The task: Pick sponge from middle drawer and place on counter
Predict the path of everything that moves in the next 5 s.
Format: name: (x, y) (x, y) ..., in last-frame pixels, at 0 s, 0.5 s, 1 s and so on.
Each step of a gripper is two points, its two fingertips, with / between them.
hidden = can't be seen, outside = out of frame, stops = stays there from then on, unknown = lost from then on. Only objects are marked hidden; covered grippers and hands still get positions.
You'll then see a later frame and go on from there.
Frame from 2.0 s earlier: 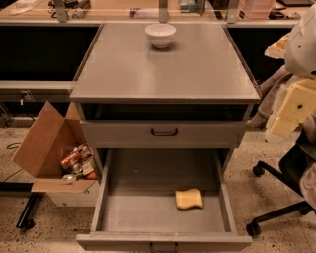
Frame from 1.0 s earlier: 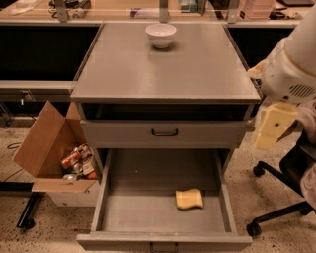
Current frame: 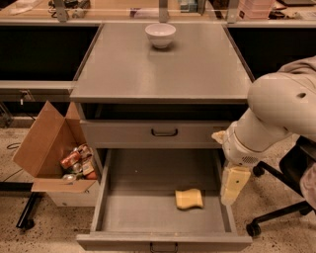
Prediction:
robot gripper: (226, 203)/(213, 136) (225, 204)/(214, 139) (224, 208)/(217, 148) (221, 212)/(214, 158) (214, 215)/(206, 165) (208, 216)/(199, 168) (202, 216)/(194, 172) (197, 217)/(192, 178) (193, 217)/(190, 184) (190, 210)/(188, 190) (191, 207)/(189, 188)

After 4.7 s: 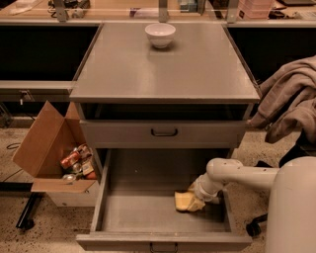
yellow sponge: (188, 201) (190, 197) (196, 184) (200, 176) (199, 170) (195, 164) (191, 158) (190, 129) (188, 88) (185, 79) (182, 69)
robot gripper: (190, 210)/(188, 190) (192, 206)/(189, 187) (198, 193)/(196, 174) (203, 187)/(200, 166) (202, 180)/(199, 158) (199, 174)/(195, 151) (196, 168)/(191, 143) (194, 140)/(190, 114) (190, 100)/(189, 74) (187, 91)/(187, 66) (183, 82)/(185, 58)

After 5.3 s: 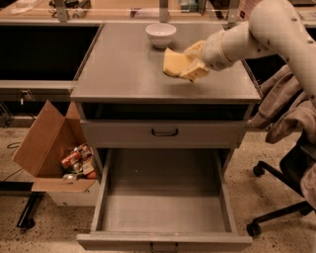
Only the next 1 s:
yellow sponge: (180, 63) (174, 50) (169, 47)
robot gripper: (181, 76)/(184, 53) (175, 63)/(180, 41) (170, 59)/(175, 39)

